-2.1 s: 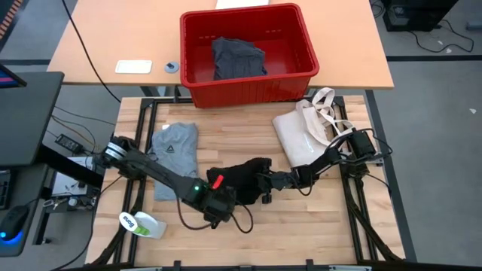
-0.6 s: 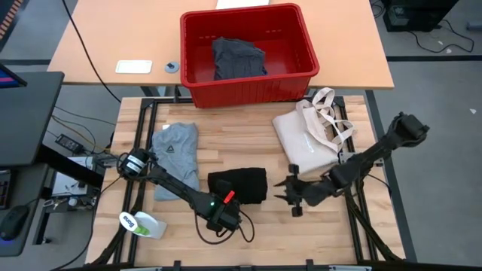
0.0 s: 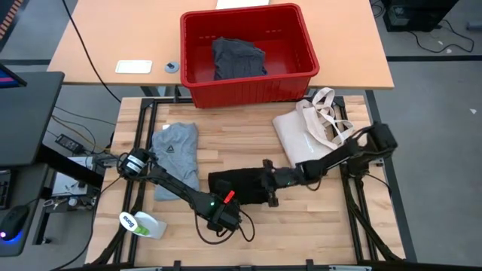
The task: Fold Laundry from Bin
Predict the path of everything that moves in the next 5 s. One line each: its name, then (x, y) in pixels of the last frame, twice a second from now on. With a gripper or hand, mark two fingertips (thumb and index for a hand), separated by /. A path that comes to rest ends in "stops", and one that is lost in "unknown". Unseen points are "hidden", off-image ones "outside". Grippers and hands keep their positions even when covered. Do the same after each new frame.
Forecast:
black folded garment: (237, 186) (239, 187) (240, 189) (240, 190) (241, 192) (243, 191) (228, 176) (200, 167) (174, 161) (169, 159) (169, 161)
robot's left gripper: (224, 201)/(224, 201) (226, 199)/(226, 207) (232, 173)/(233, 184) (228, 168)/(230, 181) (231, 180)/(232, 189) (234, 185)/(234, 187) (218, 176)/(219, 177) (188, 165)/(190, 166) (164, 164)/(166, 165) (161, 163)/(165, 165) (154, 156)/(169, 164)
robot's right gripper: (252, 191)/(251, 182) (254, 190)/(254, 182) (255, 194)/(255, 186) (255, 195)/(254, 186) (255, 194)/(254, 186) (270, 183)/(269, 174) (282, 175)/(282, 167) (279, 181)/(279, 172) (276, 184)/(276, 176) stops

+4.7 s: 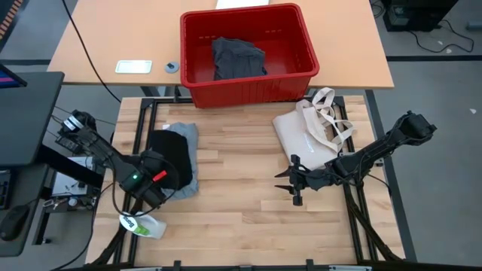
black folded garment: (169, 160) (168, 163) (167, 166) (196, 162) (213, 160) stops
light gray folded shirt: (175, 161) (175, 161) (175, 161) (203, 159) (221, 157) stops
hand on the left: outside outside outside outside outside outside outside outside outside (190, 263)/(154, 258) (197, 250)/(169, 239)
hand on the right: outside outside outside outside outside outside outside outside (279, 238)/(291, 219) (256, 205)/(266, 185) (263, 211)/(271, 191)
robot's left gripper: (160, 163)/(168, 167) (157, 153)/(172, 162) (156, 159)/(169, 166) (196, 161)/(205, 170) (224, 149)/(230, 162) (241, 116)/(244, 131) (227, 93)/(235, 106) (221, 75)/(230, 88) (205, 59)/(215, 70) (201, 60)/(212, 71) (203, 51)/(213, 61)
robot's right gripper: (275, 186)/(275, 177) (275, 186)/(274, 177) (274, 187)/(274, 178) (274, 187)/(274, 178) (275, 183)/(275, 174) (267, 160)/(267, 152) (271, 115)/(275, 108) (268, 88)/(272, 83) (250, 49)/(253, 44) (234, 41)/(236, 36) (240, 39)/(243, 34)

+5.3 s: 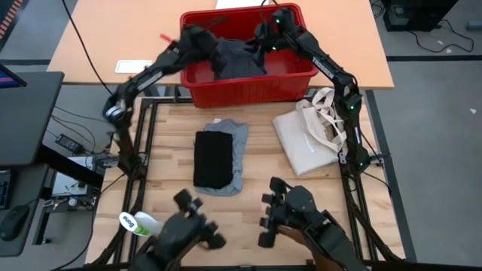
dark gray garment: (239, 59) (240, 59) (240, 59) (240, 59) (240, 47) (238, 87) (237, 127) (244, 155) (256, 175) (252, 178) (253, 179)
hand on the left: (209, 232)/(192, 211) (214, 202)/(196, 184) (217, 206)/(200, 189) (215, 205)/(200, 188) (214, 220)/(200, 202) outside outside outside outside outside outside
hand on the right: (272, 226)/(276, 202) (276, 230)/(278, 208) (273, 242)/(274, 219) (274, 243)/(275, 221) (294, 256)/(295, 233) outside outside outside outside outside outside
robot's left gripper: (217, 46)/(223, 54) (219, 38)/(225, 44) (222, 55)/(227, 61) (225, 63)/(225, 63) (230, 27)/(230, 27) (231, 16)/(231, 16) (233, 73)/(233, 74) (252, 138)/(252, 138) (261, 157)/(261, 157) (255, 164)/(255, 165) (252, 173)/(253, 175)
robot's right gripper: (243, 49)/(245, 44) (246, 55)/(247, 51) (244, 57)/(244, 53) (244, 60)/(244, 56) (254, 47)/(254, 43) (267, 47)/(267, 42) (313, 122)/(307, 118) (276, 140)/(276, 138) (282, 171)/(282, 170) (280, 180)/(279, 179) (282, 188)/(282, 187)

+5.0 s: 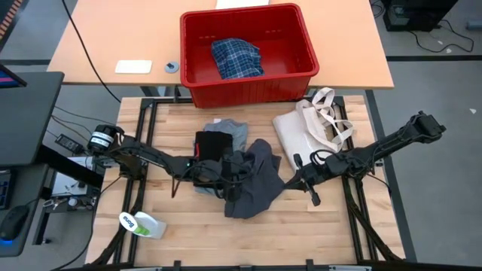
black folded garment: (213, 160) (213, 160) (213, 160) (213, 160) (213, 160) (213, 160) (213, 160) (213, 160) (213, 160) (210, 155) (207, 151)
dark gray garment: (253, 179) (253, 179) (253, 179) (253, 179) (253, 179) (253, 179) (253, 179) (253, 178) (251, 177) (244, 171) (238, 168)
robot's left gripper: (252, 173)/(253, 175) (250, 155)/(255, 168) (255, 147)/(260, 160) (240, 142)/(247, 154) (250, 160)/(255, 171) (260, 173)/(265, 185) (268, 190)/(269, 203) (272, 208)/(272, 221) (263, 204)/(262, 217) (225, 175)/(229, 186) (242, 189)/(245, 201)
robot's right gripper: (282, 188)/(282, 187) (277, 176)/(276, 172) (278, 179)/(277, 168) (288, 180)/(287, 169) (287, 180)/(285, 169) (287, 180)/(285, 169) (287, 180)/(286, 169) (286, 173)/(286, 163) (286, 174)/(286, 163) (286, 174)/(286, 163) (287, 165)/(289, 155)

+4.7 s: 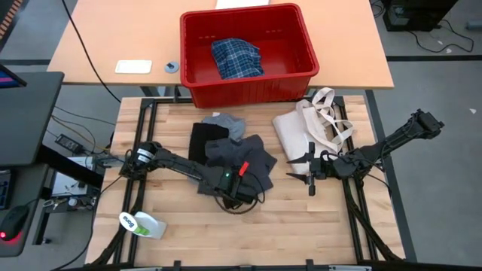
robot's left gripper: (221, 173)/(225, 183) (250, 205)/(249, 217) (244, 199)/(240, 212) (239, 190)/(235, 201) (233, 192)/(233, 192) (236, 183)/(236, 185) (235, 184)/(235, 185) (220, 190)/(221, 199) (253, 204)/(253, 216) (252, 195)/(250, 205) (247, 187)/(245, 192)
robot's right gripper: (286, 174)/(286, 163) (289, 158)/(293, 148) (290, 158)/(293, 148) (290, 158)/(293, 148) (289, 160)/(292, 150) (288, 181)/(289, 171) (276, 194)/(276, 184) (272, 197)/(271, 186) (270, 194)/(270, 182) (270, 199)/(270, 187) (271, 201)/(270, 190)

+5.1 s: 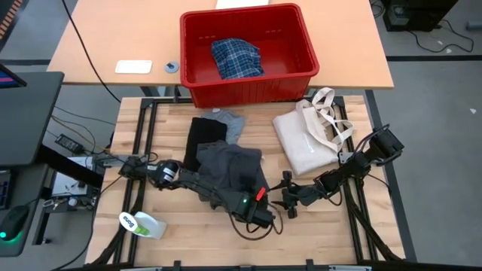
dark gray garment: (232, 172) (234, 174) (235, 176) (237, 177) (238, 177) (238, 177) (236, 176) (237, 182) (246, 199) (252, 201) (257, 191)
robot's left gripper: (248, 188)/(247, 189) (265, 188)/(265, 189) (260, 189)/(260, 190) (269, 184)/(269, 185) (271, 188)/(271, 190) (270, 190)/(271, 205) (265, 184)/(265, 190) (261, 182)/(261, 183) (256, 190)/(256, 192) (265, 196)/(264, 198) (267, 183)/(267, 186)
robot's right gripper: (271, 201)/(270, 190) (271, 199)/(270, 188) (279, 177)/(282, 168) (272, 185)/(274, 176) (271, 187)/(273, 178) (270, 187)/(272, 178) (271, 188)/(272, 179) (280, 181)/(282, 171) (288, 182)/(290, 169) (273, 192)/(270, 171) (277, 186)/(277, 181)

